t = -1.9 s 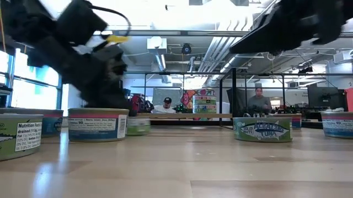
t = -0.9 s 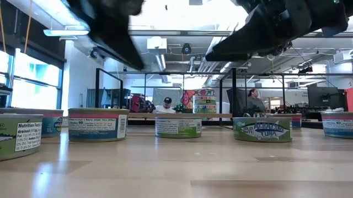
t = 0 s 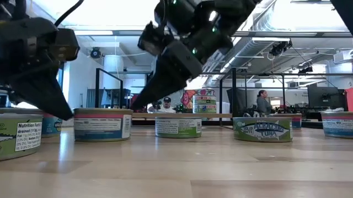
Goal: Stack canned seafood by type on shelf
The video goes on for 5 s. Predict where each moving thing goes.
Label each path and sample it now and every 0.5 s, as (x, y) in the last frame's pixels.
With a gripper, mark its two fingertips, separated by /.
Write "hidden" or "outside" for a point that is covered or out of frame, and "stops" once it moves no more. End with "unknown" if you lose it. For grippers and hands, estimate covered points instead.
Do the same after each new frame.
blue and pink salmon can: (103, 125) (108, 125) (112, 125) (109, 125) (117, 124) (116, 125) (125, 105) (145, 78) (157, 87) (169, 95) (172, 99)
green tuna can: (178, 125) (178, 125) (181, 126) (192, 126) (201, 127) stops
robot's left gripper: (72, 117)/(72, 117) (93, 119)/(93, 119) (92, 115)/(92, 115) (91, 94)/(91, 94) (79, 113)/(79, 113) (98, 118)/(98, 118) (100, 103)/(100, 103) (103, 87)/(103, 87) (106, 85)/(106, 85) stops
robot's right gripper: (136, 108)/(133, 111) (125, 128)/(125, 127) (120, 126)/(125, 129) (126, 124)/(133, 125) (137, 124)/(139, 125) (124, 122)/(127, 122) (120, 116)/(127, 117) (155, 77)/(167, 80) (166, 95)/(180, 95) (168, 97)/(182, 98) (165, 99)/(179, 101)

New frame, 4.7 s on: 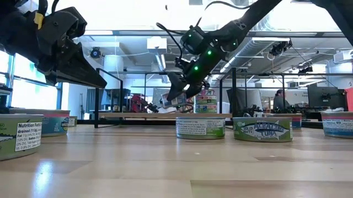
blue and pink salmon can: (174, 99) (171, 98) (171, 101) (170, 103) (169, 102) (172, 106) (173, 106) (173, 106) (175, 107) stops
robot's left gripper: (106, 84)/(106, 84) (106, 84)/(106, 84) (114, 85)/(114, 85) (151, 82)/(151, 82) (167, 89)/(167, 89) (171, 102)/(171, 102) (174, 90)/(174, 90) (156, 60)/(156, 60) (148, 57)/(148, 57) (147, 52)/(147, 52) (143, 52)/(143, 52)
robot's right gripper: (168, 100)/(181, 100) (166, 99)/(178, 101) (165, 99)/(178, 101) (166, 102)/(177, 102) (165, 101)/(176, 102) (172, 105)/(183, 105) (173, 91)/(182, 91) (173, 99)/(175, 99) (175, 102)/(176, 102) (177, 102)/(177, 102) (176, 87)/(176, 87)

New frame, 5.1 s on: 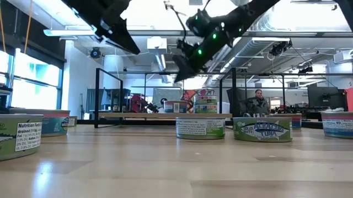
blue and pink salmon can: (41, 123) (43, 123) (45, 123) (67, 123) (110, 123) (124, 122) (116, 122) (110, 123) (112, 123) (119, 122) (128, 113)
robot's left gripper: (139, 52)/(139, 52) (84, 51)/(84, 51) (14, 92)/(14, 92) (37, 128)/(37, 128) (93, 124)/(93, 124) (108, 121)/(108, 121) (109, 121)/(109, 121) (70, 135)/(70, 135) (91, 126)/(91, 126) (109, 128)/(109, 128) (88, 124)/(88, 124)
robot's right gripper: (173, 82)/(173, 82) (158, 81)/(158, 81) (175, 84)/(175, 84) (153, 71)/(153, 74) (150, 93)/(154, 95) (128, 124)/(135, 119) (120, 128)/(126, 123) (128, 139)/(132, 136) (120, 132)/(127, 128) (114, 132)/(121, 131) (126, 118)/(133, 116)

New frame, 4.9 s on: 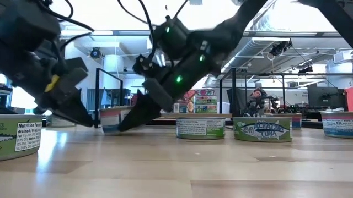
blue and pink salmon can: (121, 119) (158, 86) (164, 90) (170, 93) (172, 97) (173, 100) (175, 103) stops
robot's left gripper: (92, 124)/(92, 124) (85, 117)/(85, 117) (87, 114)/(87, 114) (89, 111)/(89, 111) (116, 96)/(116, 96) (163, 72)/(163, 72) (176, 94)/(176, 94) (175, 103)/(175, 103) (175, 102)/(175, 102) (172, 99)/(172, 99) (175, 73)/(175, 73)
robot's right gripper: (121, 126)/(128, 124) (168, 92)/(162, 94) (161, 95)/(171, 93) (164, 100)/(177, 100) (167, 104)/(181, 106) (168, 106)/(181, 107) (169, 108)/(182, 108) (178, 115)/(190, 113) (182, 104)/(192, 101) (201, 65)/(206, 66) (229, 65)/(227, 63)

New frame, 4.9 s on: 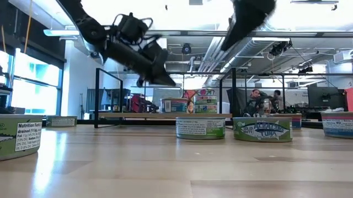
green albacore tuna can: (6, 137) (6, 137) (6, 137) (6, 137) (27, 135) (80, 131) (132, 128) (130, 128) (132, 127) (127, 127) (125, 94)
robot's left gripper: (175, 84)/(175, 84) (143, 48)/(143, 48) (7, 41)/(7, 41) outside (55, 124)/(55, 124) (142, 77)/(142, 77) (90, 95)/(90, 95) (105, 125)/(105, 125) (112, 123)/(112, 123) (109, 122)/(109, 122) (68, 89)/(68, 89)
robot's right gripper: (225, 53)/(223, 52) (230, 46)/(215, 59) (209, 49)/(198, 58) (194, 47)/(185, 61) (191, 43)/(183, 58) (184, 56)/(181, 67) (163, 89)/(159, 91) (141, 131)/(141, 122) (137, 143)/(139, 137) (131, 137)/(133, 132) (132, 92)/(138, 93)

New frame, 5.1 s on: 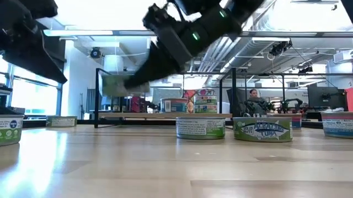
green albacore tuna can: (125, 86) (126, 51) (130, 69) (134, 87) (137, 105) (136, 106) (136, 107) (135, 106) (134, 106) stops
robot's left gripper: (68, 81)/(68, 81) (81, 68)/(81, 68) (107, 55)/(107, 55) (135, 80)/(135, 80) (139, 74)/(139, 74) (136, 74)/(136, 74) (130, 81)/(130, 81) (131, 79)/(131, 79) (125, 66)/(125, 66) (121, 81)/(121, 81) (128, 88)/(128, 88)
robot's right gripper: (126, 80)/(132, 82) (123, 51)/(136, 56) (133, 79)/(145, 83) (132, 92)/(143, 94) (133, 105)/(145, 105) (132, 107)/(144, 107) (132, 108)/(143, 107) (132, 110)/(141, 107) (131, 108)/(142, 106) (129, 108)/(139, 104) (128, 109)/(137, 105)

